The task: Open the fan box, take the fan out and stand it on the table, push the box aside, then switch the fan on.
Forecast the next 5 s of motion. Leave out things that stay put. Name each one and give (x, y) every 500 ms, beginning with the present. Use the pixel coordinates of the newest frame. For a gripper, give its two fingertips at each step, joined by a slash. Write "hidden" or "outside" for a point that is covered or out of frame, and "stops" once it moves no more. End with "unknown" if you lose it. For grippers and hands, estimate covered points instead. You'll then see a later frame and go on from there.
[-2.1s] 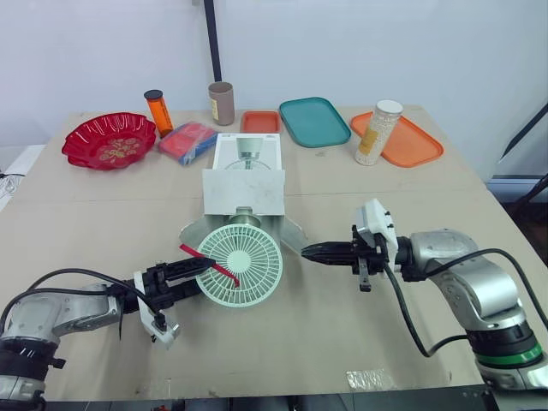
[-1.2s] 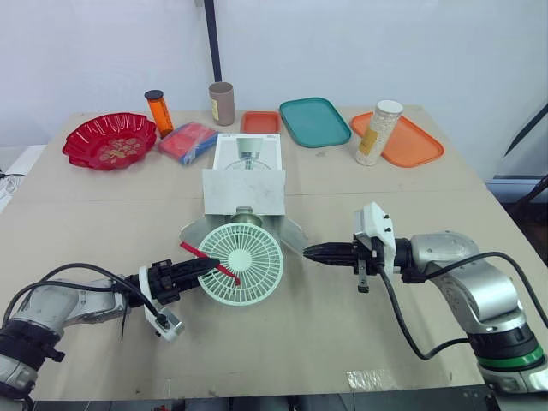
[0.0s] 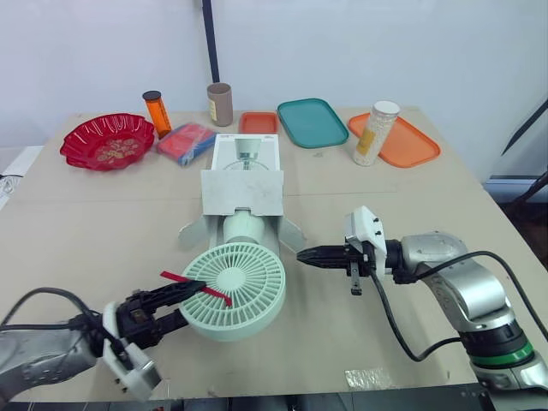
mint green desk fan: (235, 274) (241, 274) (218, 254) (152, 229) (116, 227) (79, 210) (68, 196) stops
white cardboard fan box: (243, 205) (243, 205) (234, 213) stops
left gripper: (206, 283)/(208, 308) (211, 260)/(211, 297) (181, 246)/(197, 277) (104, 241)/(141, 260) (61, 239)/(102, 252) (21, 221)/(62, 231) (13, 207)/(55, 217) (20, 209)/(68, 224) (11, 186)/(57, 204) (0, 152)/(29, 164) (39, 151)/(58, 169)
right gripper: (296, 254)/(296, 258) (294, 254)/(294, 258) (287, 253)/(287, 256) (277, 243)/(277, 247) (273, 245)/(273, 248) (269, 245)/(269, 248) (268, 245)/(268, 249) (269, 246)/(269, 249) (267, 247)/(267, 250) (264, 248)/(264, 251) (267, 240)/(266, 246)

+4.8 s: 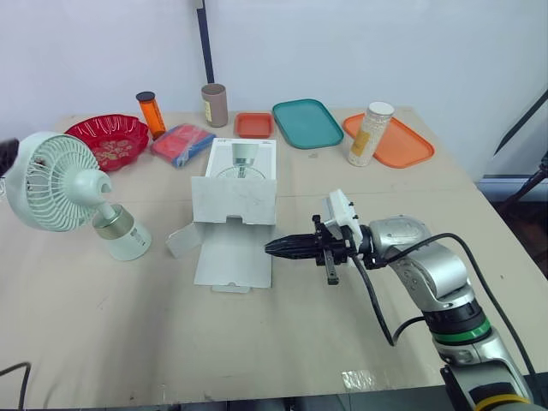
white cardboard fan box: (234, 213) (234, 213) (234, 213) (234, 213) (238, 212) (249, 210) (260, 208) (300, 209) (384, 215) (389, 219) (382, 220)
left gripper: (0, 128)/(17, 140) (96, 185)/(119, 214) (176, 238)/(199, 274) (184, 243)/(208, 276) (189, 249)/(213, 280) (189, 256)/(213, 287) (189, 263)/(213, 294) (189, 266)/(211, 298) (188, 264)/(209, 296) (192, 269)/(213, 301) (193, 270)/(215, 302)
right gripper: (264, 247)/(264, 250) (272, 229)/(270, 239) (294, 203)/(280, 231) (287, 208)/(268, 233) (286, 210)/(266, 231) (293, 205)/(279, 221) (300, 201)/(293, 212) (340, 205)/(338, 212) (431, 221)/(428, 227) (445, 236)/(419, 256) (456, 162)/(424, 196)

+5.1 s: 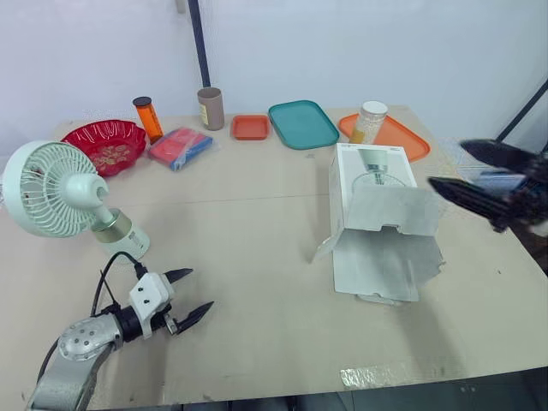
white cardboard fan box: (381, 220) (387, 220) (391, 219) (402, 216) stops
left gripper: (193, 270)/(215, 301) (192, 264)/(215, 295) (192, 264)/(214, 295) (190, 263)/(213, 293) (172, 255)/(200, 281) (137, 264)/(176, 279) (96, 260)/(144, 268) (55, 252)/(110, 255) (31, 234)/(90, 234) (25, 220)/(84, 217) (24, 214)/(79, 210)
right gripper: (459, 143)/(426, 179) (344, 175)/(319, 204) (318, 210)/(293, 230) (339, 208)/(313, 224) (302, 212)/(284, 244) (271, 215)/(258, 250) (261, 217)/(249, 252) (255, 220)/(244, 255) (249, 223)/(240, 259) stops

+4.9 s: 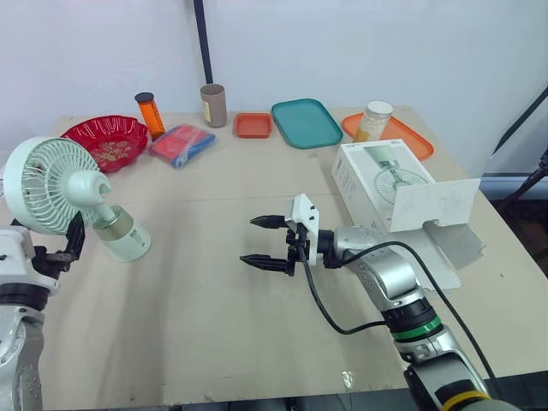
mint green desk fan: (69, 196) (72, 196) (102, 195) (134, 192) (161, 188) (188, 183) (188, 183) (189, 183) (189, 183) (198, 184) (207, 185)
left gripper: (21, 214)/(80, 211) (36, 214)/(75, 208) (71, 211)/(106, 208) (103, 206)/(137, 205) (132, 200)/(164, 201) (160, 193)/(190, 197) (161, 193)/(191, 197) (162, 193)/(193, 197) (162, 193)/(193, 197) (147, 201)/(178, 210) (132, 209)/(164, 223)
right gripper: (249, 222)/(239, 258) (251, 222)/(240, 258) (242, 210)/(228, 245) (232, 199)/(216, 232) (222, 188)/(205, 219) (213, 178)/(193, 207) (206, 188)/(197, 203) (207, 194)/(202, 202) (207, 194)/(202, 202) (215, 195)/(211, 203) (224, 196)/(219, 205)

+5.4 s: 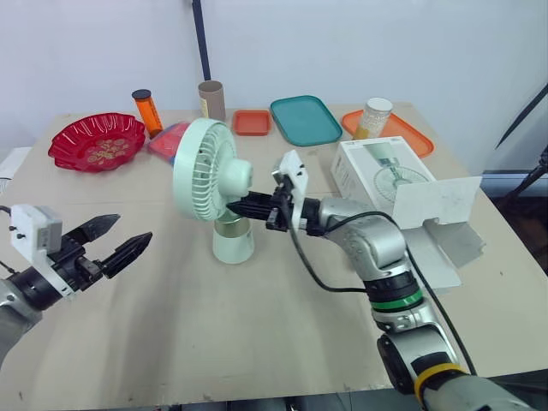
mint green desk fan: (214, 186) (232, 217) (229, 241) (228, 246) (227, 246) (226, 246) (226, 246) (226, 246) (226, 246) (264, 235) (248, 221)
left gripper: (121, 216)/(152, 233) (176, 235)/(183, 242) (210, 254)/(212, 258) (219, 259)/(220, 262) (225, 264)/(226, 267) (230, 269)/(231, 273) (234, 272)/(235, 276) (234, 272)/(235, 276) (224, 274)/(225, 277) (189, 255)/(191, 258) (171, 255)/(186, 264)
right gripper: (230, 197)/(226, 205) (247, 227)/(244, 238) (243, 245)/(241, 258) (242, 248)/(241, 262) (242, 248)/(240, 262) (242, 248)/(240, 261) (241, 248)/(240, 261) (241, 248)/(240, 261) (242, 248)/(241, 261) (270, 242)/(268, 259) (257, 229)/(255, 242)

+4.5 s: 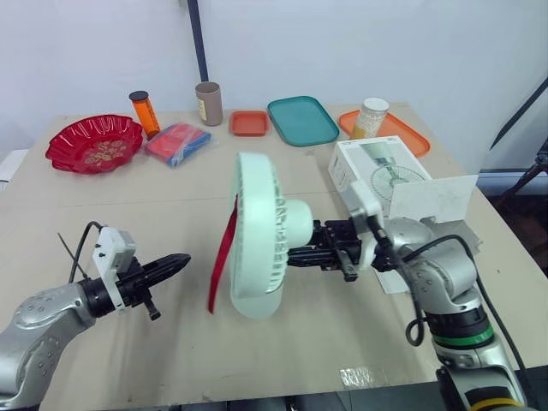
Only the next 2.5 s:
mint green desk fan: (264, 235) (248, 221) (232, 207) (227, 205) (224, 207) (222, 208)
left gripper: (189, 255)/(191, 258) (171, 255)/(186, 264) (152, 254)/(181, 269) (155, 245)/(185, 264) (164, 234)/(191, 256) (173, 223)/(197, 248)
right gripper: (270, 242)/(268, 259) (257, 229)/(255, 242) (244, 217)/(242, 226) (260, 212)/(253, 228) (282, 209)/(271, 235) (305, 206)/(289, 241)

